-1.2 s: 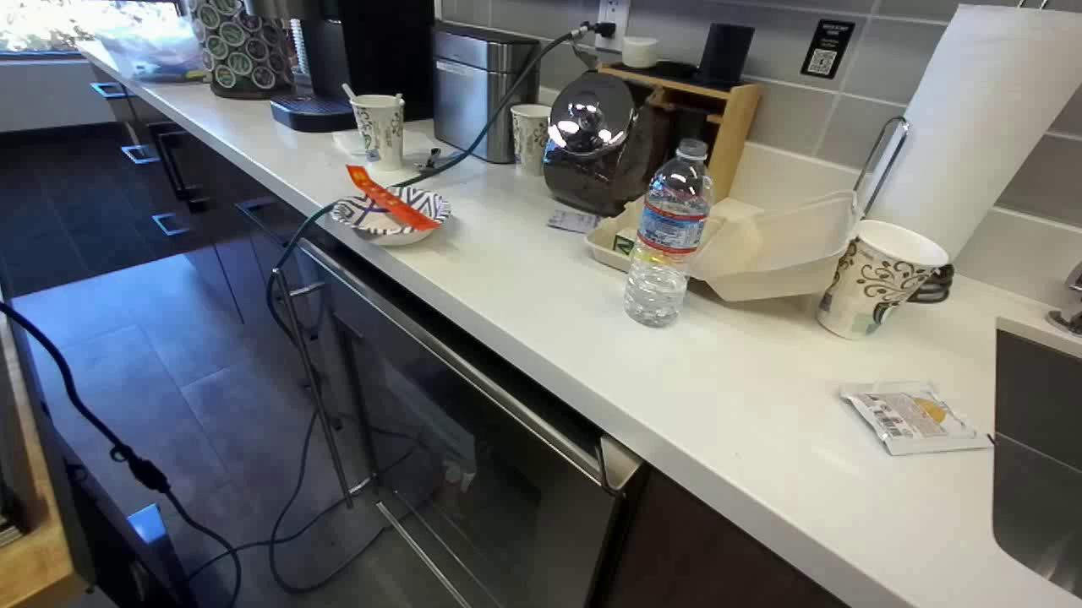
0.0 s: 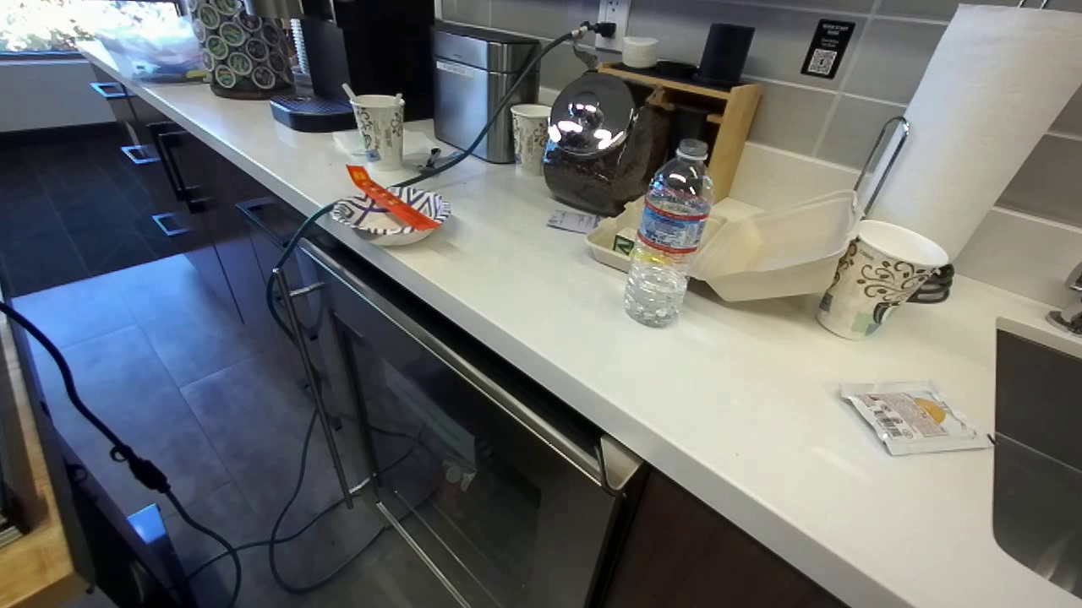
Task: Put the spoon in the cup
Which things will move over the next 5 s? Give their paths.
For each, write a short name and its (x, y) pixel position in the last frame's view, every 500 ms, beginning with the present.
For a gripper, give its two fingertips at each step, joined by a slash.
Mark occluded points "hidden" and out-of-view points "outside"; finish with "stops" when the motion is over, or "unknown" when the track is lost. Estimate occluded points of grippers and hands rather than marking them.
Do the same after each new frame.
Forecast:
orange plastic wrapper: (390, 199) (390, 199) (390, 199) (390, 199) (390, 199) (390, 199) (392, 200) (395, 202) (393, 201) (387, 190) (403, 126)
gripper: (348, 31)/(317, 20) (362, 75)/(351, 61) (390, 95)/(398, 79) (394, 156)/(427, 139) (369, 170)/(417, 157) (319, 198)/(379, 194) (335, 191)/(394, 182) (371, 206)/(418, 193) (392, 220)/(410, 215) (407, 212)/(408, 211) (427, 134)/(427, 134)

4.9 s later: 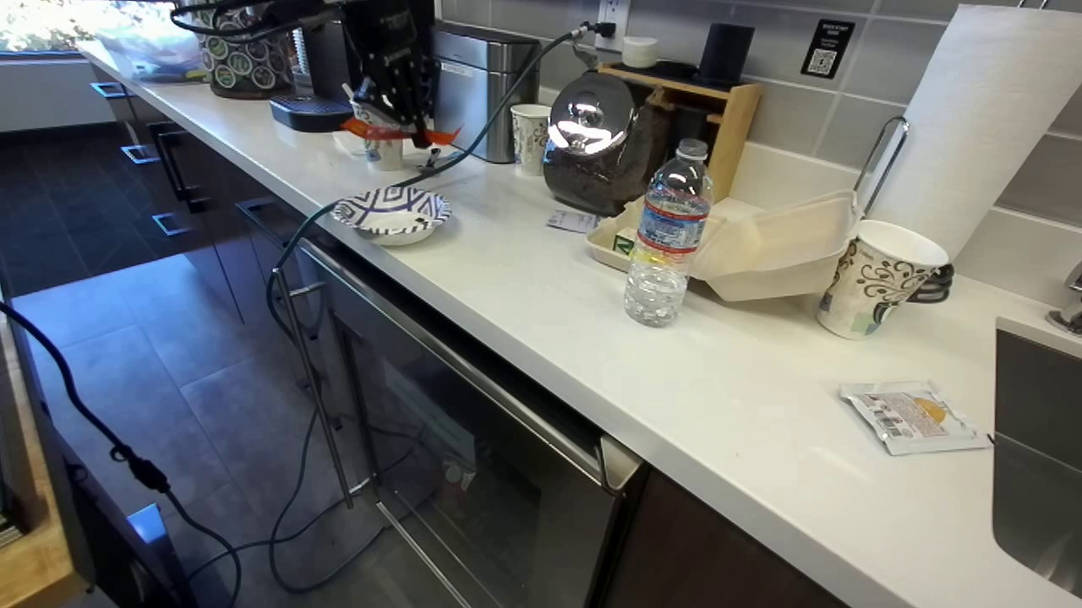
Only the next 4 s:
orange plastic wrapper: (401, 133) (416, 78) (421, 54) (380, 27) (383, 22) (403, 33) (418, 74) (434, 112) (449, 150)
gripper: (425, 146)/(425, 146) (441, 79)/(441, 79) (449, 51)/(449, 51) (409, 11)/(409, 11) outside (427, 14)/(427, 14) (427, 71)/(427, 71) (423, 75)/(416, 60) (402, 17)/outside

